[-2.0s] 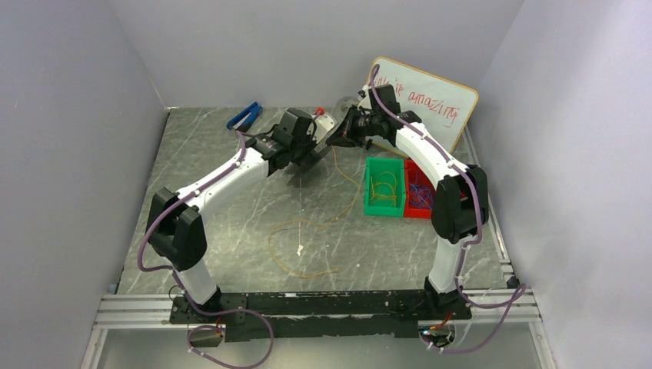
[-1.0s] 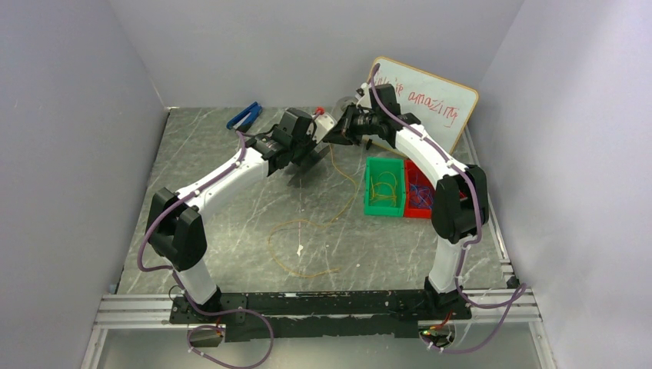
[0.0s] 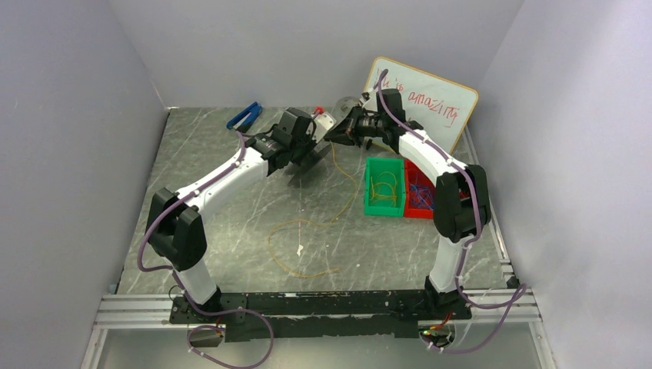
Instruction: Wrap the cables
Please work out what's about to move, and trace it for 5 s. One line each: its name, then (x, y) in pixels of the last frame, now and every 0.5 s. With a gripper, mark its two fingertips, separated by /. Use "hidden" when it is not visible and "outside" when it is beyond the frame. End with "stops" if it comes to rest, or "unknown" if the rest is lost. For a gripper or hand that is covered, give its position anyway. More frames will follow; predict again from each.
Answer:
black cable spool: (304, 156) (304, 156) (309, 160) (315, 166) (319, 169) (318, 169) (317, 171) (316, 172) (315, 173) (316, 167) (317, 163)
robot's left gripper: (301, 150)/(301, 150) (301, 150)/(302, 150) (302, 150)/(302, 151) (296, 147)/(296, 147) (304, 155)/(307, 158) stops

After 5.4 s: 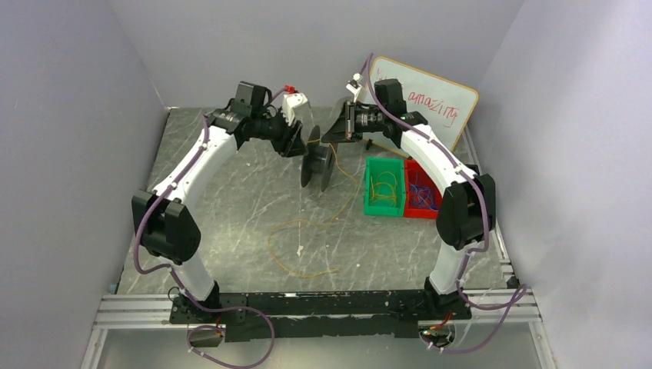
black cable spool: (318, 160) (320, 155) (321, 151) stops
robot's left gripper: (303, 144)/(308, 153) (306, 145)/(310, 154) (307, 146)/(309, 150) (308, 146)/(308, 146) (308, 146)/(308, 146) (310, 148)/(310, 148) (310, 149)/(310, 149) (310, 149)/(310, 149) (308, 146)/(311, 152) (283, 120)/(299, 128) (294, 111)/(310, 113)
robot's right gripper: (322, 140)/(322, 140) (323, 139)/(323, 139) (323, 141)/(323, 141) (321, 143)/(321, 143) (319, 145)/(324, 146) (312, 147)/(317, 147) (313, 149)/(316, 149) (314, 150)/(315, 150) (316, 151)/(316, 151) (332, 124)/(332, 124) (347, 115)/(347, 115)

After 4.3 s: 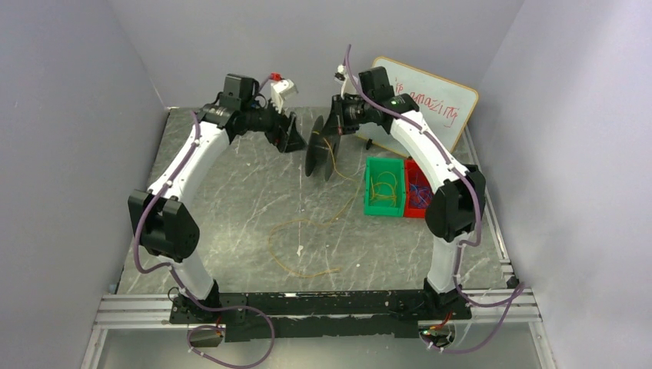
black cable spool: (323, 149) (323, 148) (324, 148) (323, 149) (315, 149) (304, 158) (308, 163) stops
robot's left gripper: (295, 132)/(307, 147) (289, 120)/(306, 124) (293, 101)/(311, 102) (316, 116)/(333, 122) (314, 126)/(314, 127) (303, 137)/(303, 137) (309, 141)/(309, 141) (314, 143)/(314, 143) (306, 139)/(306, 139) (309, 140)/(309, 141) (312, 144)/(312, 144)
robot's right gripper: (321, 135)/(321, 135) (341, 117)/(341, 117) (350, 115)/(350, 115) (356, 110)/(356, 110) (354, 105)/(354, 105) (343, 130)/(343, 130) (329, 128)/(329, 128) (324, 142)/(324, 142) stops

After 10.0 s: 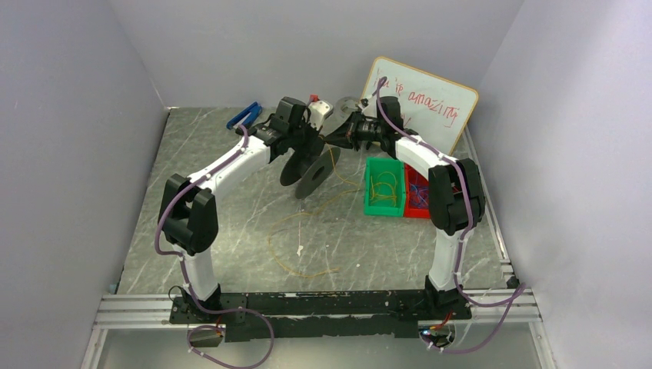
robot's left gripper: (313, 145)/(313, 145) (313, 146)/(313, 146) (313, 146)/(313, 146) (313, 147)/(313, 147) (313, 147)/(313, 147) (314, 148)/(314, 148) (314, 148)/(314, 148) (311, 148)/(315, 151) (303, 145)/(320, 157) (299, 128)/(317, 143) (299, 124)/(316, 138)

